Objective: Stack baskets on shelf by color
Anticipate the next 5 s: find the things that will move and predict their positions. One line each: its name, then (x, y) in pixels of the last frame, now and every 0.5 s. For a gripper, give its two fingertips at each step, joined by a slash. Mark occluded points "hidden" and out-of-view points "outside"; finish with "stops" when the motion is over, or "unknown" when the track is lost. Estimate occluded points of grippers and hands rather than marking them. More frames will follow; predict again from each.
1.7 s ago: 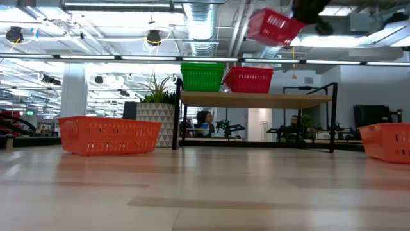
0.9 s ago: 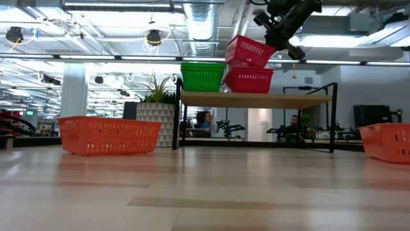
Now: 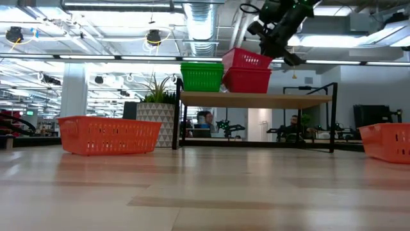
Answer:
red plastic basket: (247, 63) (247, 66) (247, 72) (248, 76) stops
orange plastic basket: (392, 142) (392, 142) (392, 142) (392, 142) (392, 142) (392, 142) (392, 142) (389, 142) (381, 140) (363, 102) (325, 40)
robot's right gripper: (257, 68)/(257, 69) (257, 68)/(259, 70) (257, 67)/(261, 71) (253, 55)/(262, 63) (296, 30)/(306, 37) (371, 59)/(391, 61) outside outside outside outside (345, 23)/(345, 23)

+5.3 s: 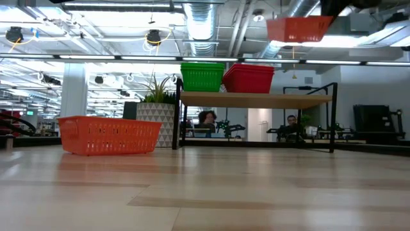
orange plastic basket: (299, 30) (290, 61) (290, 80) (293, 84) stops
robot's right gripper: (322, 30)/(322, 30) (309, 59)/(309, 59) (306, 76)/(307, 76) (311, 84)/(313, 85) (313, 83)/(317, 84) (313, 76)/(317, 77) (313, 53)/(327, 59) outside/(342, 19) outside outside outside

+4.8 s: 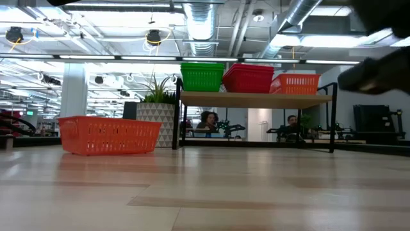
orange plastic basket: hidden (375, 121) (276, 15) (287, 31) (289, 52) (290, 64) (290, 71) (293, 78) (295, 82) stops
robot's left gripper: outside (89, 1)/outside (84, 6)/outside (84, 7)/outside (84, 7)/outside (84, 7)/outside (84, 7)/outside (84, 7)/outside (80, 11)/outside (82, 53)/(91, 43) (92, 114)/(104, 113)
robot's right gripper: outside outside (291, 24)/(291, 25) (301, 40)/(302, 40) (302, 57)/(302, 57) (305, 68)/(306, 68) (303, 76)/(304, 76) (305, 75)/(310, 76) (300, 67)/(311, 70) (302, 23)/(312, 31) (311, 6)/(321, 15)

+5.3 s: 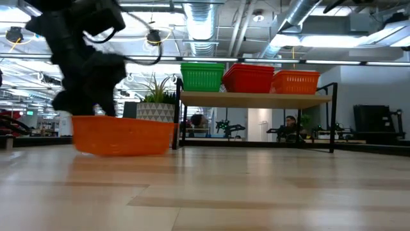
orange plastic basket: (122, 135) (211, 139) (306, 139) (305, 142) (305, 142) (305, 142) (305, 142) (303, 142) (304, 142) (312, 142) (301, 32)
robot's left gripper: (101, 132)/(116, 123) (180, 137)/(198, 110) (266, 63)/(277, 17) (187, 4)/outside outside outside outside outside outside stops
robot's right gripper: (314, 3)/(323, 13) (318, 2)/(328, 11) (324, 5)/(338, 13) (327, 8)/(342, 19) (318, 80)/(328, 87) (318, 125)/(324, 127) (313, 125)/(315, 126) (305, 123)/(310, 126) (302, 129)/(307, 131) (316, 145)/(317, 145) (301, 55)/(301, 55)

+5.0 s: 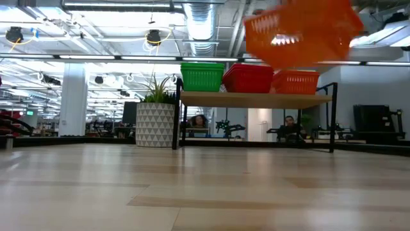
orange plastic basket: (302, 32) (288, 28) (286, 50) (289, 60) (292, 68) (294, 76) (296, 79) stops
robot's left gripper: outside outside outside outside outside outside outside outside outside outside (90, 19)/outside
robot's right gripper: (305, 63)/(305, 63) (288, 28)/(288, 28) (291, 61)/(292, 61) (297, 70)/(298, 70) (297, 76)/(298, 77) (297, 77)/(300, 78) (297, 76)/(302, 78) (300, 38)/(304, 40) outside (320, 5)/(320, 12) (321, 12)/(317, 21)

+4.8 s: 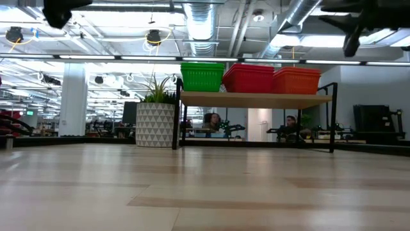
robot's left gripper: (92, 2)/outside (92, 37)/(82, 9) (94, 43)/(82, 19) (98, 64)/(87, 40) (102, 59)/(91, 37) (105, 59)/(95, 43) (107, 64)/(98, 50) (105, 47)/(89, 35) (96, 42)/(69, 26) stops
robot's right gripper: (319, 9)/(317, 18) (321, 29)/(316, 38) (327, 32)/(322, 41) (320, 46)/(317, 53) (321, 63)/(318, 70) (322, 66)/(319, 72) stops

